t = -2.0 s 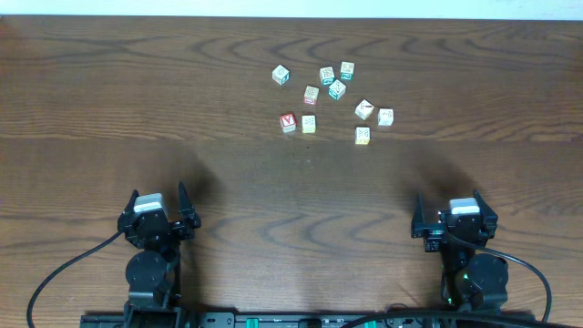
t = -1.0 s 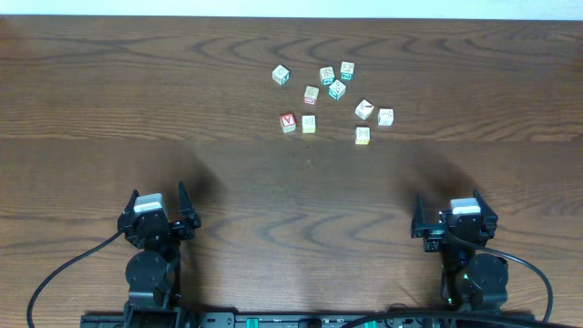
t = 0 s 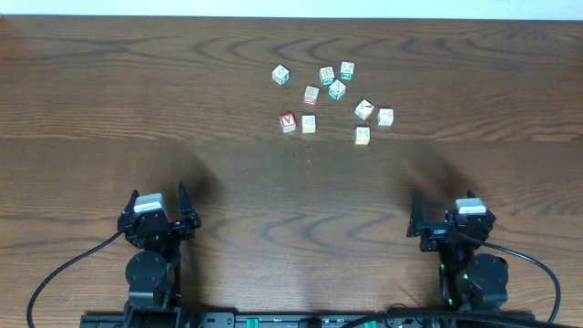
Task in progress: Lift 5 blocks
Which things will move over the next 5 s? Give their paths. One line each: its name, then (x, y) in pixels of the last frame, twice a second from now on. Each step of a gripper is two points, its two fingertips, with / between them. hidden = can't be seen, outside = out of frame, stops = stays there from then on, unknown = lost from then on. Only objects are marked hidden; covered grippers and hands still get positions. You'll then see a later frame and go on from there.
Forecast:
robot's right gripper: (415, 195)/(465, 193) (415, 195)/(465, 193) (411, 195)/(461, 191) (412, 191)/(462, 185) (408, 170)/(457, 165) (396, 156)/(443, 148) (382, 160)/(424, 156) (385, 130)/(428, 128) (381, 109)/(419, 109) (377, 118)/(411, 119) (375, 110)/(404, 111)

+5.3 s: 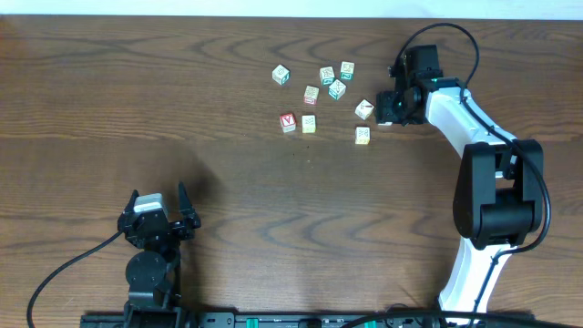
white letter block: (385, 117) (385, 117) (386, 117) (388, 119) (390, 121) hidden (389, 26) (412, 23) (456, 41) hidden hidden
robot's right gripper: (377, 112)/(399, 113) (380, 115)/(397, 115) (384, 116)/(393, 116) (378, 121)/(386, 121) (381, 127)/(390, 127) (343, 136)/(353, 133) (386, 32)/(401, 29) (407, 33)/(422, 30) (444, 65)/(453, 65) (386, 145)/(395, 145) (358, 178)/(365, 177)

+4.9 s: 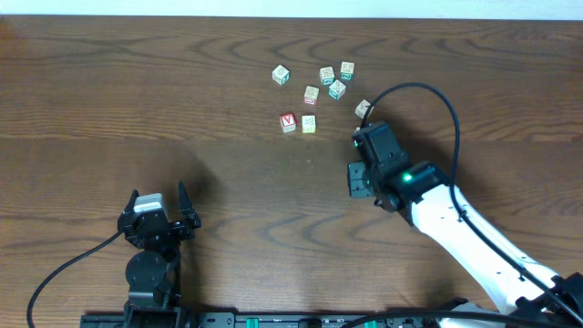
robot's left gripper: (137, 192)/(179, 185) (137, 192)/(179, 185) (137, 192)/(179, 185) (137, 192)/(179, 185) (137, 192)/(179, 185) (158, 188)/(198, 187) (184, 166)/(221, 171) (213, 156)/(245, 163) (220, 144)/(251, 152) (220, 139)/(251, 147) (211, 139)/(246, 146)
robot's right gripper: (358, 174)/(366, 173) (354, 183)/(362, 184) (351, 189)/(359, 190) (341, 204)/(356, 205) (330, 200)/(361, 198) (357, 129)/(378, 129) (362, 137)/(396, 138) (352, 133)/(376, 133) (347, 139)/(365, 138) (352, 133)/(362, 131) (353, 136)/(362, 134)

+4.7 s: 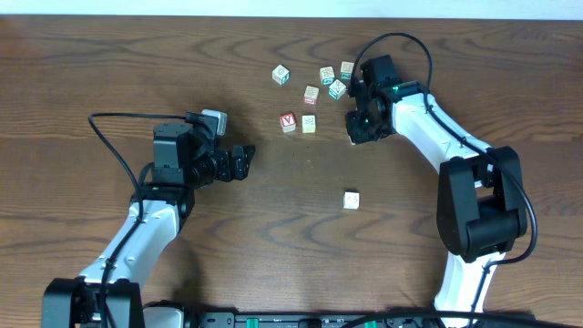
white block with yellow side: (356, 136) (358, 138) (359, 139) (373, 164) (383, 194) (373, 202) stops
robot's left gripper: (218, 139)/(252, 147) (205, 140)/(242, 145) (225, 136)/(261, 144) (242, 126)/(277, 137) (258, 122)/(292, 134) (267, 115)/(297, 125) (269, 117)/(296, 125) (264, 117)/(284, 119) (266, 118)/(280, 119) (263, 117)/(282, 118) (264, 109)/(283, 110)
robot's right gripper: (352, 134)/(362, 132) (353, 136)/(362, 134) (357, 138)/(364, 137) (370, 161)/(379, 160) (378, 192)/(387, 192) (368, 202)/(376, 202) stops

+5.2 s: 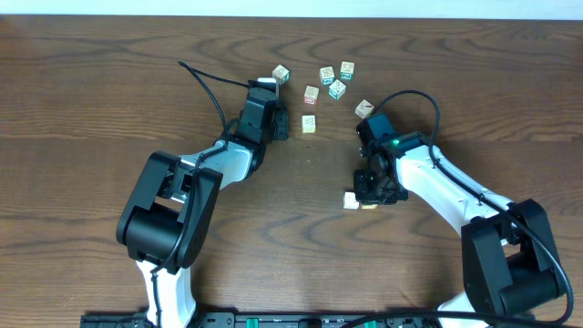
white picture block with yellow side: (364, 109) (364, 109) (364, 109) (364, 109) (364, 109) hidden hidden hidden hidden (363, 119) (379, 117)
robot's left gripper: (264, 108)/(282, 110) (265, 109)/(276, 110) (265, 110)/(276, 111) (274, 127)/(285, 129) (286, 165)/(297, 167) (312, 185)/(323, 186) (314, 184)/(325, 184) (323, 192)/(334, 193) (320, 192)/(338, 193) (314, 190)/(340, 191) (277, 148)/(309, 149)
robot's right gripper: (365, 199)/(373, 199) (362, 201)/(375, 200) (358, 191)/(388, 191) (378, 146)/(418, 149) (366, 128)/(402, 127) (362, 113)/(389, 103) (347, 118)/(371, 105) (352, 114)/(363, 107) (354, 114)/(361, 110) (356, 119)/(363, 114) (366, 111)/(375, 108)

